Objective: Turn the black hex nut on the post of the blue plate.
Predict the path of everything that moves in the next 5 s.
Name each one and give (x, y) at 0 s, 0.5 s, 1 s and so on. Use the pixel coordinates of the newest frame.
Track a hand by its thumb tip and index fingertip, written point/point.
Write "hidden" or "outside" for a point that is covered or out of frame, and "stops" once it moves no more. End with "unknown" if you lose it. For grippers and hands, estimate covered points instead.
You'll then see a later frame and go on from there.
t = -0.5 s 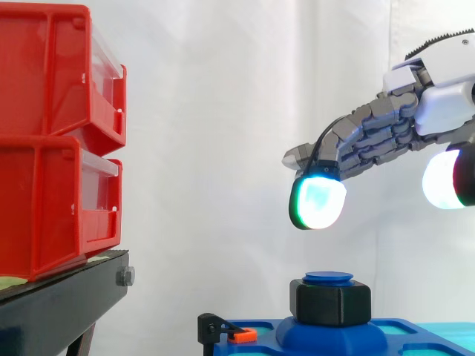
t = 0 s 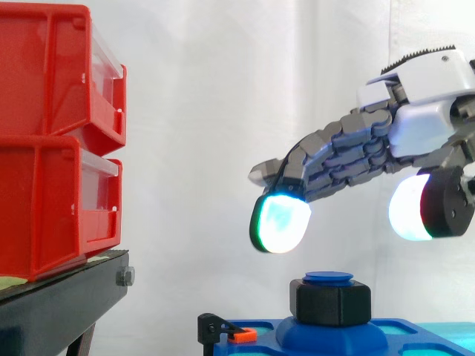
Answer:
five-fingered robot hand: (408, 225)/(284, 240) (394, 263)/(269, 276) (381, 301)/(254, 311) (384, 300)/(257, 313) (387, 300)/(263, 314) (388, 297)/(266, 312) (386, 292)/(268, 311) (386, 293)/(268, 312) (389, 299)/(269, 314) (391, 304)/(270, 314) (393, 305)/(270, 314)

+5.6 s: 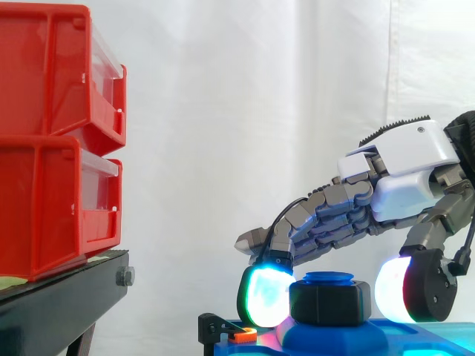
five-fingered robot hand: (395, 307)/(270, 313) (393, 293)/(269, 297) (391, 280)/(269, 280) (389, 266)/(268, 264) (418, 204)/(304, 221) (446, 142)/(339, 178) (458, 128)/(374, 163) (466, 127)/(408, 153) (473, 126)/(441, 144) (474, 149)/(458, 167) (474, 167)/(465, 184)

